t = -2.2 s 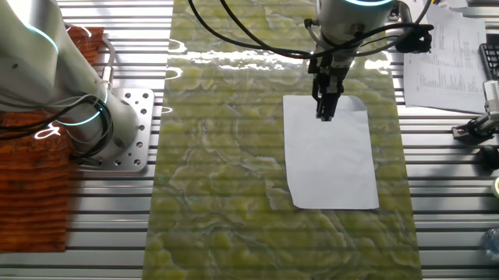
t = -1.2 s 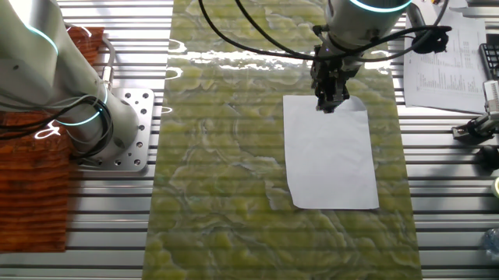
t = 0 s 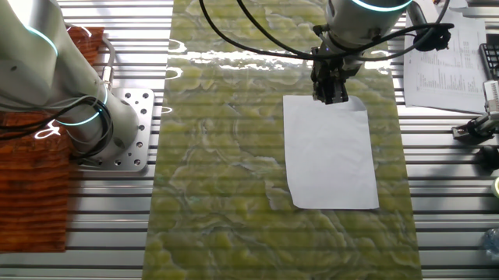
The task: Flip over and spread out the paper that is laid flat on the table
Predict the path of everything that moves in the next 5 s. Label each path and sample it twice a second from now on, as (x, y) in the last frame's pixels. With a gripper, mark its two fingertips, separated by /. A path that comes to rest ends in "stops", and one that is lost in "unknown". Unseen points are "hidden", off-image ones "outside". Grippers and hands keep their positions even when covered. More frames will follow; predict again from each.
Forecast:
gripper: (318, 96)/(318, 96) (318, 96)/(318, 96) (318, 96)/(318, 96) (318, 96)/(318, 96) (318, 96)/(318, 96) (317, 94)/(317, 94) (318, 94)/(318, 94) (318, 94)/(318, 94) (319, 93)/(319, 93) (330, 94)/(330, 94) (336, 99)/(336, 99)

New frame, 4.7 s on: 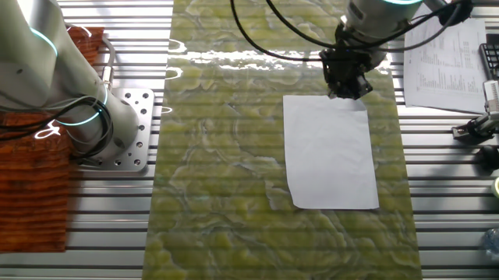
gripper: (333, 95)/(333, 95) (335, 99)/(335, 99) (332, 93)/(332, 93) (341, 86)/(341, 86) (347, 92)/(347, 92) (346, 92)/(346, 92) (344, 92)/(346, 93) (347, 95)/(354, 97) (352, 96)/(360, 98) (360, 98)/(368, 99) (356, 102)/(372, 103)

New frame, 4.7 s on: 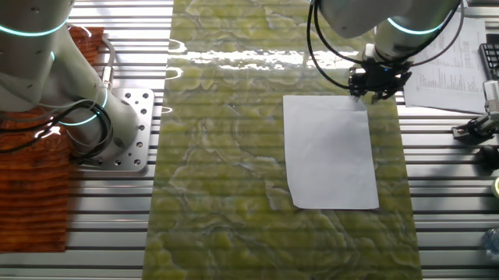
gripper: (360, 99)/(368, 100) (356, 102)/(371, 104) (353, 99)/(368, 101) (352, 100)/(367, 101) (351, 100)/(367, 100) (349, 99)/(364, 98) (351, 100)/(362, 100) (354, 100)/(358, 100) (359, 100)/(359, 100) (367, 104)/(367, 104) (375, 107)/(375, 107)

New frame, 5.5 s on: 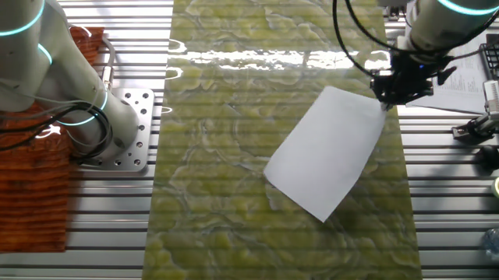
white paper sheet: (328, 151) (332, 149) (331, 147) (330, 145) (329, 144) (331, 142) (340, 140) (357, 141) (379, 145) (374, 131) (369, 128)
gripper: (384, 106)/(384, 106) (386, 100)/(386, 100) (382, 90)/(382, 90) (378, 84)/(378, 84) (377, 82)/(377, 82) (376, 83)/(376, 83) (389, 85)/(389, 85) (412, 83)/(412, 83) (425, 69)/(425, 69) (421, 62)/(421, 62) (415, 61)/(415, 61)

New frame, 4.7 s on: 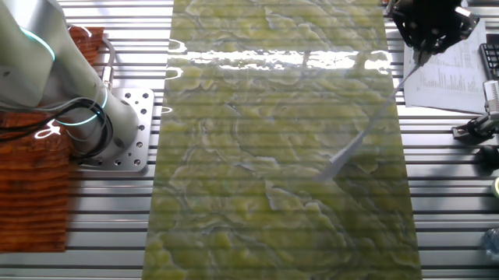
gripper: (420, 59)/(420, 59) (413, 62)/(413, 62) (411, 61)/(411, 61) (415, 61)/(415, 61) (425, 70)/(425, 70) (427, 63)/(427, 63) (427, 59)/(427, 59) (423, 60)/(423, 60) (420, 60)/(420, 60) (416, 57)/(416, 57) (405, 54)/(405, 54)

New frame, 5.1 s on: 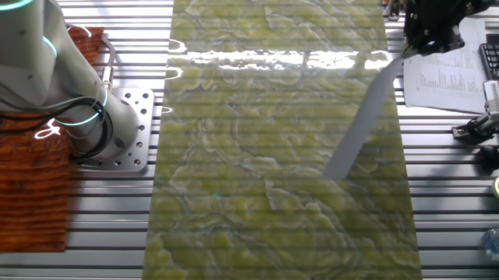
white paper sheet: (363, 121) (357, 119) (351, 117) (345, 113) (338, 110) (332, 106) (327, 106) (322, 106) (319, 107) (317, 108) (317, 110)
gripper: (403, 54)/(403, 54) (391, 56)/(391, 56) (380, 52)/(380, 52) (369, 50)/(369, 50) (357, 50)/(357, 50) (352, 46)/(352, 46) (347, 45)/(347, 45) stops

